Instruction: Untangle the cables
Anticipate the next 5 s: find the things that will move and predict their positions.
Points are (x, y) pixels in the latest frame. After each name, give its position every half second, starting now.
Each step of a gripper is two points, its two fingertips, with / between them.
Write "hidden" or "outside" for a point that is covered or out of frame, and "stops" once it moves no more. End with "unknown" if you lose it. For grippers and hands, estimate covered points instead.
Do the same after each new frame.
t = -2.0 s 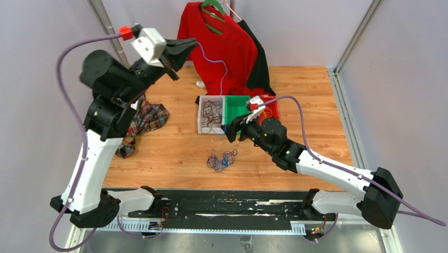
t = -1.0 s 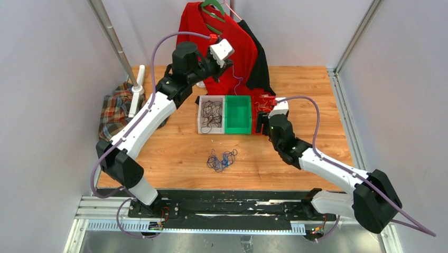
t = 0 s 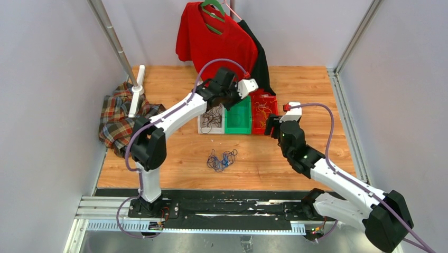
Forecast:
blue cable: (221, 161) (221, 161) (221, 161) (221, 161) (221, 159) (218, 154) (212, 152) (213, 148) (213, 138) (215, 121) (228, 108)
blue cable: (222, 161) (222, 161) (222, 161) (222, 161) (222, 160) (220, 156) (212, 156) (215, 153) (223, 157) (231, 163) (234, 159)
tangled blue cable bundle: (222, 161) (222, 161) (222, 161) (222, 161) (222, 160) (220, 156) (212, 155) (214, 152) (223, 157) (231, 163) (234, 159)
robot's left gripper: (237, 102)/(237, 102) (231, 105)/(237, 117) (215, 107)/(222, 126) (207, 144)/(214, 155) (212, 150)/(214, 153) (215, 131)/(215, 131) (214, 128)/(214, 128) (214, 128)/(214, 128) (220, 117)/(220, 117) (216, 88)/(216, 88) (224, 83)/(224, 83)
robot's right gripper: (269, 119)/(284, 120) (269, 120)/(284, 121) (265, 124)/(278, 123) (264, 126)/(275, 125) (263, 127)/(273, 126) (235, 137)/(248, 130) (216, 136)/(228, 125) (215, 129)/(226, 121) (211, 130)/(220, 124) (230, 144)/(237, 141) (240, 146)/(248, 142)

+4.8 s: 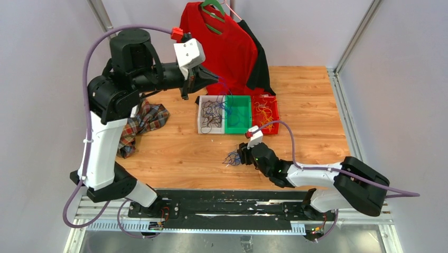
blue cable: (225, 105) (234, 115) stops
blue cable: (234, 159) (234, 159) (234, 159) (234, 159) (234, 159) (234, 159) (234, 158) (235, 156) (233, 149) (231, 151) (230, 151)
robot's left gripper: (218, 79)/(218, 79) (237, 93)/(237, 93) (246, 92)/(246, 92) (231, 96)/(239, 111) (227, 138)/(232, 150) (222, 154)/(225, 166) (222, 155)/(222, 157) (226, 148)/(226, 148) (225, 130)/(225, 130) (222, 134)/(222, 134) (223, 136)/(223, 136)
robot's right gripper: (238, 149)/(245, 146) (259, 132)/(268, 131) (272, 129)/(280, 129) (272, 130)/(280, 130) (270, 131)/(277, 131) (268, 134)/(275, 133) (268, 134)/(274, 133) (257, 136)/(269, 134) (232, 139)/(244, 130) (227, 138)/(238, 128) (220, 133)/(232, 123)

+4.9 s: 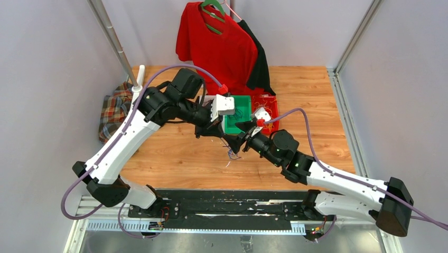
blue cable: (231, 150) (225, 156) (227, 144) (225, 139) (227, 128) (227, 120) (241, 94) (243, 100) (238, 110) stops
tangled blue cable bundle: (232, 153) (224, 164) (228, 158) (224, 160) (228, 152) (228, 150) (234, 152) (238, 152) stops
robot's left gripper: (223, 135)/(223, 136) (223, 133)/(223, 133) (223, 116)/(223, 116) (224, 110)/(224, 110) (223, 107)/(223, 107) (222, 101)/(222, 101) (218, 78)/(218, 78) (233, 89)/(233, 89) (233, 83)/(233, 83) (234, 92)/(234, 92) (234, 107)/(235, 110)
robot's right gripper: (223, 134)/(234, 124) (219, 135)/(224, 130) (232, 147)/(241, 141) (230, 146)/(241, 134) (218, 145)/(228, 133) (222, 140)/(226, 136) (235, 152)/(237, 150) (246, 142)/(252, 139) (261, 139)/(269, 137) stops

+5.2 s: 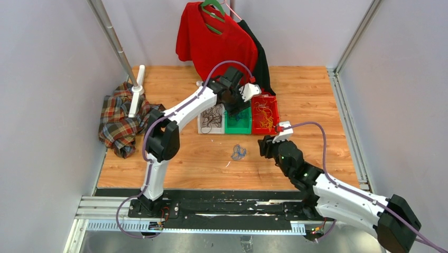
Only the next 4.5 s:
tangled blue cable bundle: (239, 152) (239, 154) (245, 154) (239, 128) (238, 119) (236, 114) stops
robot's left gripper: (233, 103)/(237, 114) (195, 77)/(209, 94) (162, 101)/(179, 114) (160, 109)/(177, 121) (158, 114)/(174, 127) (155, 118)/(173, 129) (163, 134)/(180, 141) (163, 124)/(181, 129) stops
robot's right gripper: (259, 139)/(268, 137) (234, 141)/(245, 135) (236, 147)/(238, 146) (235, 123)/(235, 123) (232, 109)/(237, 106) (255, 105)/(273, 100) (311, 131)/(329, 136) (311, 134)/(328, 139) (301, 129)/(318, 131) (300, 127)/(317, 129)

